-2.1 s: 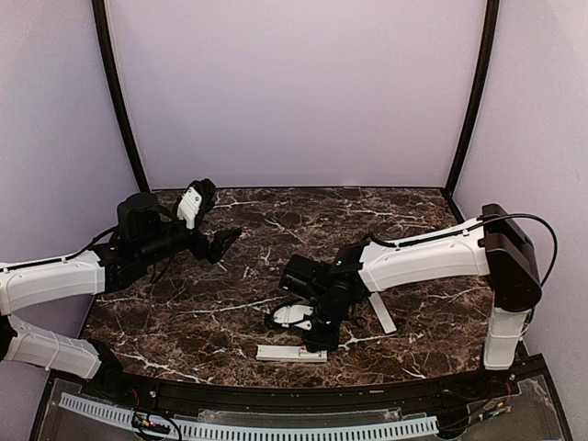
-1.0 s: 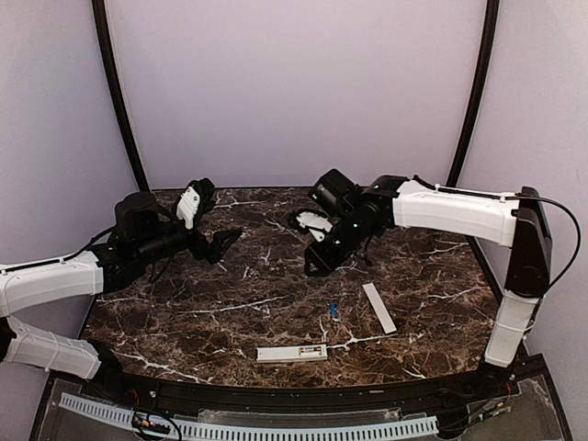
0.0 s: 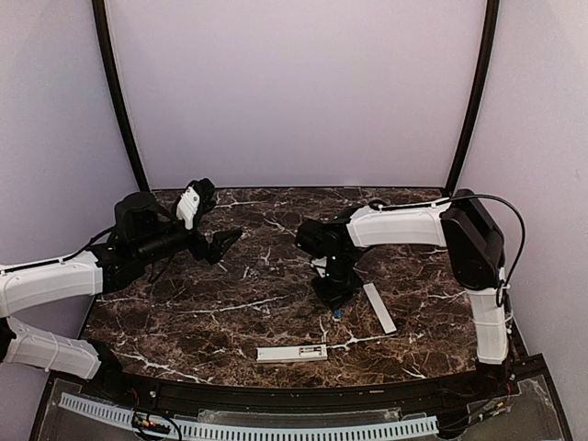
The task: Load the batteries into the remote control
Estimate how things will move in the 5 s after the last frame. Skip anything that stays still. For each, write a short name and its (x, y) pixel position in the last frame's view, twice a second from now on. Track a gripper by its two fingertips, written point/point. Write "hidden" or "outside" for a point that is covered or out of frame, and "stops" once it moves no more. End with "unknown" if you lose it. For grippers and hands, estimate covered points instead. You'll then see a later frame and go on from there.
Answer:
blue battery: (336, 312) (309, 293) (300, 302) (302, 339) hidden hidden hidden hidden hidden hidden hidden
robot's left gripper: (216, 205)/(241, 232) (216, 204)/(240, 232) (248, 257)/(253, 295) (263, 318)/(250, 360) (257, 324)/(245, 362) (260, 334)/(248, 366) stops
robot's right gripper: (333, 309)/(335, 308) (299, 280)/(301, 279) (292, 297)/(292, 295) (295, 337)/(294, 334) (293, 334)/(292, 331) (302, 352)/(302, 350) (305, 357)/(305, 355) (304, 350)/(304, 348) (305, 352)/(304, 350) (302, 350)/(301, 348) (307, 353)/(306, 350)

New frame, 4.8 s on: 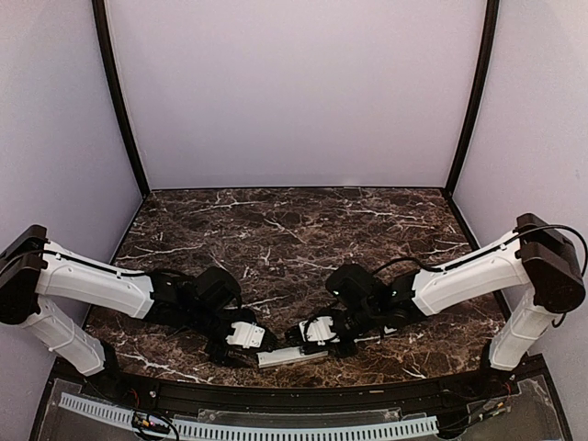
white remote control: (292, 355) (293, 355) (293, 355) (293, 355) (293, 355) (293, 354) (293, 354) (298, 354) (315, 349) stops
blue battery: hidden hidden (311, 350) (311, 350) (311, 350) (311, 350) (311, 349) (316, 350) (333, 344) (335, 344) hidden
robot's left gripper: (260, 333)/(249, 367) (260, 333)/(248, 367) (260, 332)/(249, 366) (272, 308)/(275, 346) (260, 328)/(271, 365) (264, 340)/(272, 374) (266, 351)/(272, 373) (276, 356)/(278, 367) (296, 349)/(299, 360) stops
robot's right gripper: (306, 352)/(306, 350) (308, 354)/(307, 349) (307, 350)/(305, 341) (314, 269)/(318, 265) (325, 314)/(333, 312) (331, 304)/(339, 303) (328, 311)/(336, 309) (330, 317)/(338, 316) (330, 327)/(330, 327) (322, 339)/(322, 339) (323, 346)/(323, 346)

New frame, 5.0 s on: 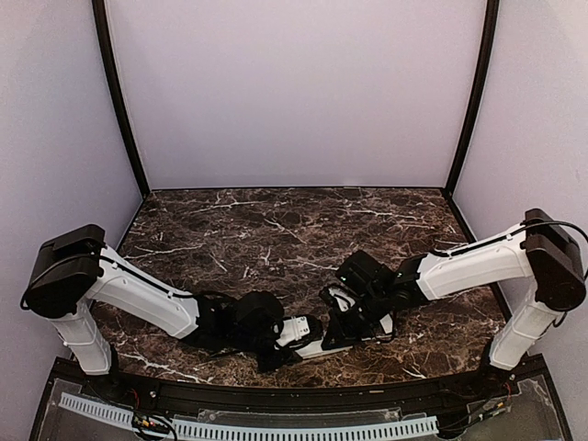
robot's left gripper: (297, 349)/(300, 360) (298, 348)/(301, 359) (299, 347)/(302, 358) (299, 347)/(302, 358) (299, 347)/(302, 358) (300, 347)/(302, 358) (300, 340)/(305, 360) (298, 315)/(307, 351) (292, 302)/(304, 336) stops
robot's right gripper: (323, 347)/(324, 347) (326, 344)/(326, 344) (330, 348)/(330, 348) (332, 344)/(332, 344) (339, 338)/(340, 338) (343, 339)/(343, 339) (374, 292)/(382, 291) (365, 284)/(371, 282) (368, 281)/(371, 280) stops

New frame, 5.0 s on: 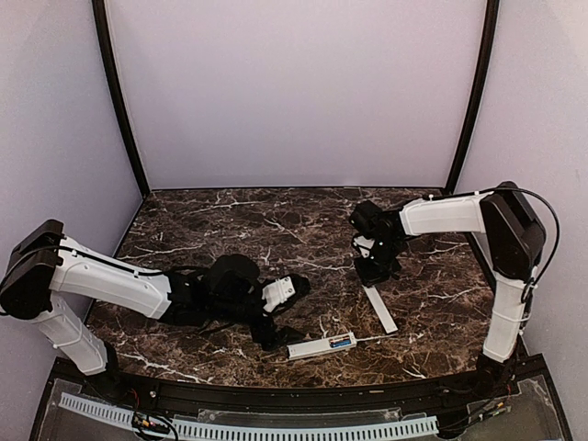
white battery cover: (380, 308) (380, 307) (371, 293) (343, 267) (333, 266) (322, 257) (322, 245) (324, 251) (325, 255) (326, 250) (332, 237)
robot's left gripper: (292, 304)/(303, 337) (290, 299)/(302, 330) (299, 279)/(320, 299) (315, 267)/(341, 281) (322, 261)/(339, 267) (328, 256)/(329, 256) (330, 245)/(331, 246) (334, 250)/(335, 251) (336, 256)/(336, 257) (333, 238)/(338, 263) (319, 221)/(344, 253)
robot's right gripper: (369, 284)/(370, 284) (369, 281)/(369, 281) (360, 266)/(360, 266) (333, 233)/(334, 233) (323, 230)/(323, 230) (317, 224)/(317, 224) (329, 200)/(340, 193) (327, 231)/(327, 217) (321, 234)/(321, 233) (320, 229)/(320, 228) (334, 192)/(334, 192)

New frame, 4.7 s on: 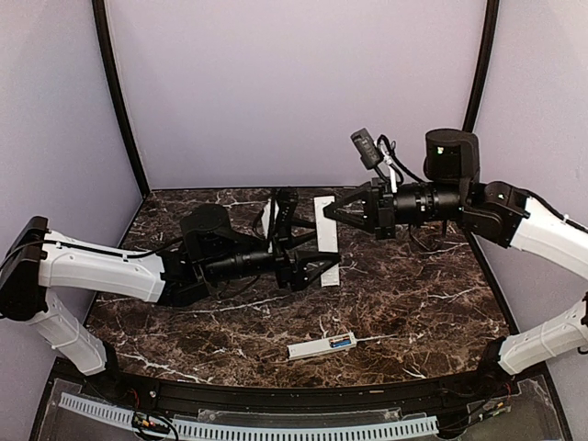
white battery cover: (327, 241) (337, 233) (344, 226) (341, 223) (337, 223) (338, 231) (338, 234) (338, 236) (338, 236) (340, 236) (343, 244)
robot's left gripper: (325, 230)/(339, 258) (319, 212)/(348, 241) (331, 224)/(353, 242) (338, 230)/(348, 238) (338, 231)/(347, 239) (343, 240)/(347, 254) (348, 247)/(349, 263) (348, 248)/(349, 264) (349, 249)/(350, 265) (349, 240)/(351, 268) (340, 242)/(345, 290)
robot's right gripper: (324, 212)/(324, 212) (345, 191)/(345, 191) (350, 197)/(350, 197) (348, 197)/(348, 197) (340, 201)/(352, 199) (399, 235)/(392, 191) (352, 265)/(332, 212) (337, 257)/(324, 226) (333, 250)/(325, 232) (331, 250)/(324, 233) (337, 248)/(332, 232)

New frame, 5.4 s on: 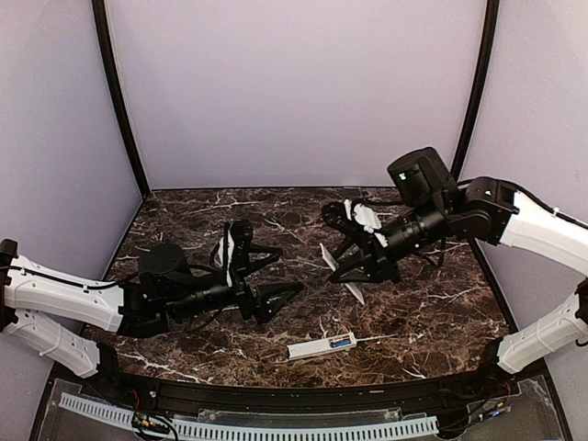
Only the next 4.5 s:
white battery cover: (342, 274) (333, 301) (324, 328) (323, 336) (325, 338) stops
robot's left gripper: (281, 251)/(301, 283) (233, 265)/(265, 279) (232, 272)/(264, 284) (232, 273)/(264, 285) (232, 274)/(264, 286) (232, 274)/(264, 287) (231, 274)/(263, 288) (233, 276)/(265, 291) stops
robot's right gripper: (330, 279)/(328, 267) (322, 342)/(319, 330) (313, 343)/(310, 332) (315, 348)/(311, 338) (317, 349)/(313, 338) (318, 352)/(315, 341) (318, 352)/(315, 341) (319, 352)/(315, 340) (316, 353)/(312, 339) (314, 359)/(308, 340)

